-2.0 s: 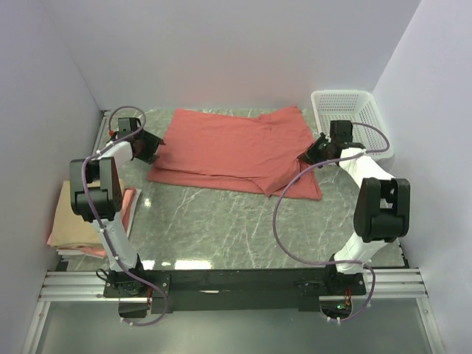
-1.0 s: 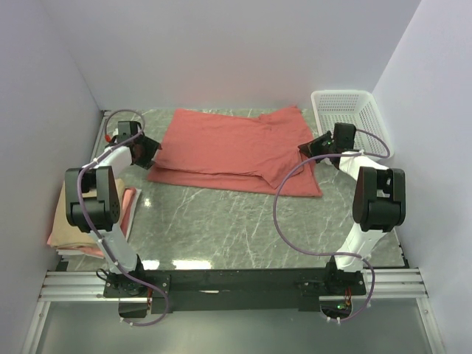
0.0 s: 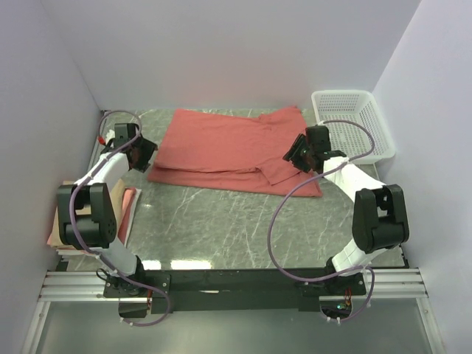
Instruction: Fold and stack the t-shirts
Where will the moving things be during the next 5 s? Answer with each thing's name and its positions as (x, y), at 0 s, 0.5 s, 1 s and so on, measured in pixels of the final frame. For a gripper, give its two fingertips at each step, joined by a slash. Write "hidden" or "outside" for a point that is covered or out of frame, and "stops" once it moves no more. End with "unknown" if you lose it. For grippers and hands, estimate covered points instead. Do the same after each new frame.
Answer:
robot's left gripper: (149, 163)/(156, 150) (157, 172)/(164, 159) (161, 161)/(166, 150) (162, 155)/(168, 143) (164, 157)/(170, 145) (165, 161)/(171, 149) (171, 168)/(176, 156) (176, 172)/(182, 161) (180, 171)/(188, 160) stops
robot's right gripper: (284, 158)/(294, 164) (277, 162)/(287, 168) (274, 165)/(284, 170) (276, 176)/(288, 179) (279, 178)/(286, 180) (281, 175)/(283, 175) (281, 168)/(281, 168) (275, 150)/(275, 150) (267, 142)/(281, 145) (283, 152)/(287, 153) (280, 158)/(284, 159)

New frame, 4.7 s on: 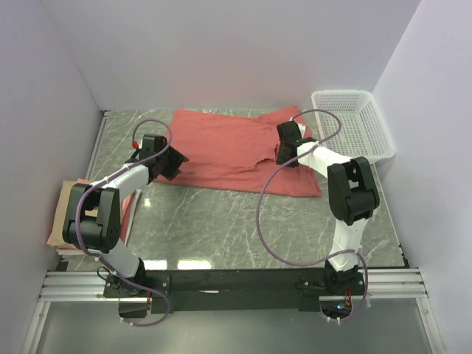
robot's left gripper: (180, 171)/(188, 160) (180, 171)/(188, 160) (181, 170)/(188, 158) (180, 169)/(188, 158) (168, 168)/(175, 156) (161, 177)/(167, 164) (162, 176)/(169, 164) (163, 177)/(170, 164) (152, 178)/(159, 165) (145, 184)/(151, 172) (147, 182)/(152, 173)
robot's right gripper: (282, 164)/(286, 164) (282, 146)/(288, 148) (283, 150)/(292, 152) (273, 154)/(280, 156) (255, 140)/(265, 142) (277, 142)/(282, 144) (271, 157)/(271, 157) (261, 147)/(262, 148) (264, 144)/(271, 148) (294, 176)/(303, 181) (303, 190)/(314, 198)

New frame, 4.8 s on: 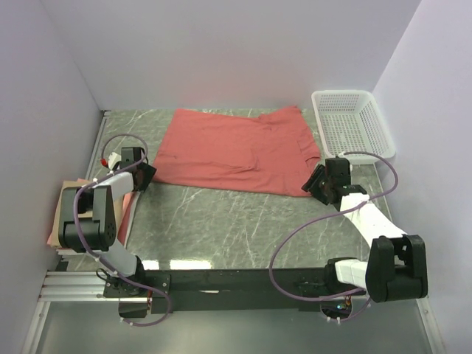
red t-shirt: (238, 153) (238, 153) (238, 153) (240, 152) (240, 172) (240, 187) stops
robot's left gripper: (147, 184)/(152, 174) (149, 179)/(149, 178) (150, 178)/(150, 178) (147, 176)/(147, 176) (141, 195)/(141, 195) (137, 207)/(143, 194) (142, 127)/(150, 118) (166, 130)/(174, 126) (172, 133)/(179, 131) (174, 138)/(179, 137) (171, 137)/(171, 137)
robot's right gripper: (303, 187)/(314, 195) (305, 190)/(316, 199) (311, 191)/(316, 196) (322, 184)/(322, 184) (326, 201)/(326, 201) (324, 202)/(337, 217) (301, 152)/(317, 161) (288, 134)/(303, 140) (281, 139)/(295, 144) stops

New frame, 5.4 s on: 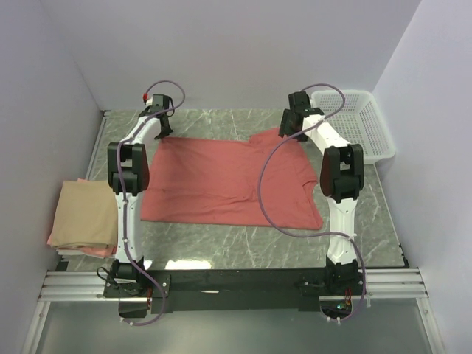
red t-shirt: (232, 181) (231, 181) (231, 181) (231, 181) (230, 180) (229, 179) (228, 183) (228, 187) (228, 190) stops
robot's left gripper: (161, 137)/(161, 137) (158, 138)/(158, 138) (159, 138)/(159, 138) (159, 138)/(159, 138) (159, 134)/(159, 134) (154, 132)/(154, 132) (149, 142)/(149, 142) (147, 152)/(147, 152) (146, 158)/(146, 158) (142, 174)/(148, 165) (144, 164)/(151, 153)
robot's right gripper: (284, 137)/(298, 140) (292, 134)/(303, 137) (292, 140)/(300, 143) (294, 145)/(298, 146) (299, 147)/(299, 147) (304, 136)/(304, 136) (306, 149)/(306, 149) (306, 160)/(306, 160) (305, 169)/(305, 169) (302, 181)/(306, 183) (287, 156)/(300, 161)

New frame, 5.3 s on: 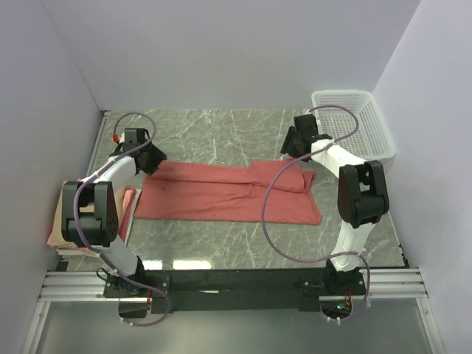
robot's left gripper: (158, 167)/(165, 158) (163, 167)/(169, 159) (163, 166)/(169, 158) (164, 166)/(170, 158) (165, 168)/(171, 160) (165, 161)/(171, 153) (166, 162)/(172, 154) (163, 174)/(169, 166) (156, 176)/(162, 167) (160, 162)/(166, 154) (165, 167)/(171, 159)
robot's right gripper: (285, 152)/(297, 157) (286, 157)/(295, 160) (282, 165)/(291, 168) (285, 164)/(285, 164) (284, 168)/(284, 168) (284, 190)/(284, 190) (283, 213)/(283, 213) (286, 211)/(286, 211) (288, 210)/(288, 210) (267, 189)/(270, 190) (226, 180)/(227, 180)

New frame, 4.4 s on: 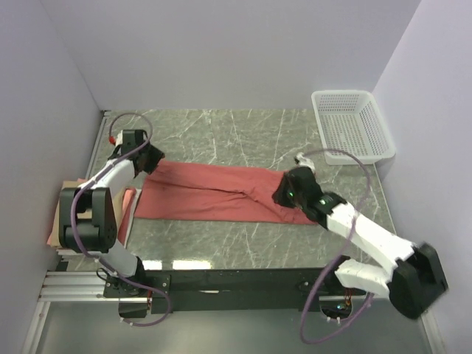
robot's left gripper: (157, 165)/(163, 156) (165, 167)/(171, 159) (157, 175)/(163, 167) (157, 167)/(163, 159) (165, 173)/(171, 166) (163, 174)/(169, 167) (159, 183)/(165, 175) (157, 188)/(162, 181) (156, 186)/(164, 175) (220, 155)/(232, 151) (252, 176)/(263, 177)
robot's right gripper: (273, 195)/(277, 196) (229, 177)/(230, 177) (217, 191)/(217, 191) (215, 193)/(215, 193) (214, 194)/(214, 194) (215, 193)/(215, 193) (216, 189)/(216, 189) (224, 189)/(224, 189) (234, 182)/(237, 182) (291, 197)/(296, 198) (296, 205)/(300, 207)

